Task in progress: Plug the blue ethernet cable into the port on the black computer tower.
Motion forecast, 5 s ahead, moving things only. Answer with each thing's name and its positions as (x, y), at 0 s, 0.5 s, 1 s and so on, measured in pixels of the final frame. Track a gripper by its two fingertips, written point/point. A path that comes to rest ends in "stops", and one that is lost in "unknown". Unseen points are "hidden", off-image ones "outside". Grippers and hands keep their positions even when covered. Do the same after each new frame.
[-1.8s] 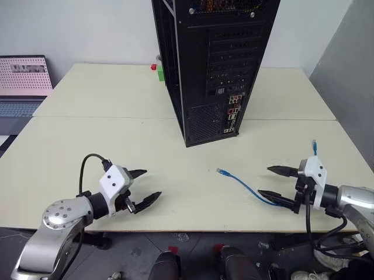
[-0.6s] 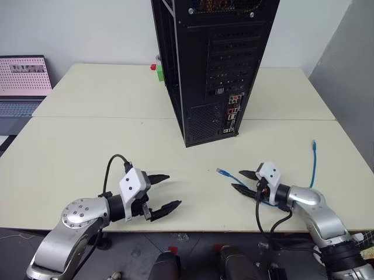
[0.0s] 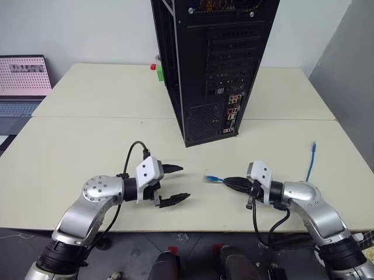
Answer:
blue ethernet cable: (272, 184) (266, 184) (262, 183) (260, 184) (260, 184) (260, 184) (260, 184) (260, 185) (260, 184) (262, 181) (262, 180)
left gripper: (183, 169)/(191, 194) (191, 174)/(194, 193) (195, 178)/(196, 189) (195, 181)/(196, 186) (194, 180)/(195, 187) (192, 180)/(193, 192) (195, 176)/(197, 194) (198, 176)/(200, 194) (199, 181)/(199, 187) (205, 171)/(205, 178) (206, 170)/(205, 176)
right gripper: (223, 179)/(223, 182) (217, 180)/(217, 183) (214, 180)/(213, 184) (212, 181)/(212, 184) (212, 181)/(212, 185) (212, 182)/(212, 186) (212, 183)/(212, 186) (212, 184)/(212, 187) (213, 184)/(213, 187) (223, 170)/(221, 187) (214, 166)/(210, 178)

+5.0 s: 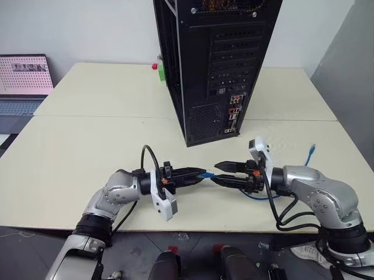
blue ethernet cable: (262, 180) (263, 178) (262, 178) (266, 177) (272, 165) (275, 161) stops
left gripper: (206, 170)/(205, 176) (205, 166)/(204, 171) (204, 164)/(203, 170) (191, 149)/(199, 170) (186, 129)/(200, 151) (187, 123)/(208, 141) (189, 124)/(212, 140) stops
right gripper: (214, 166)/(210, 178) (209, 167)/(205, 177) (208, 166)/(206, 171) (215, 160)/(214, 164) (232, 133)/(230, 135) (239, 120)/(237, 122) (239, 119)/(236, 121) (238, 117)/(235, 119) (238, 116)/(235, 117) (236, 113)/(232, 115) (236, 118)/(232, 120)

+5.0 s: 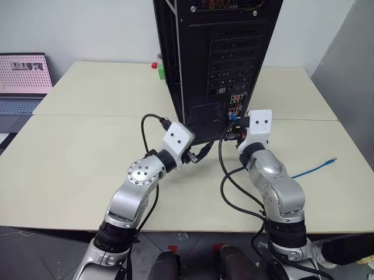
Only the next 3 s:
left gripper: (190, 125)/(214, 141) (190, 125)/(214, 141) (190, 125)/(214, 141) (190, 125)/(213, 141) (190, 125)/(213, 141) (189, 125)/(213, 141) (186, 123)/(203, 142)

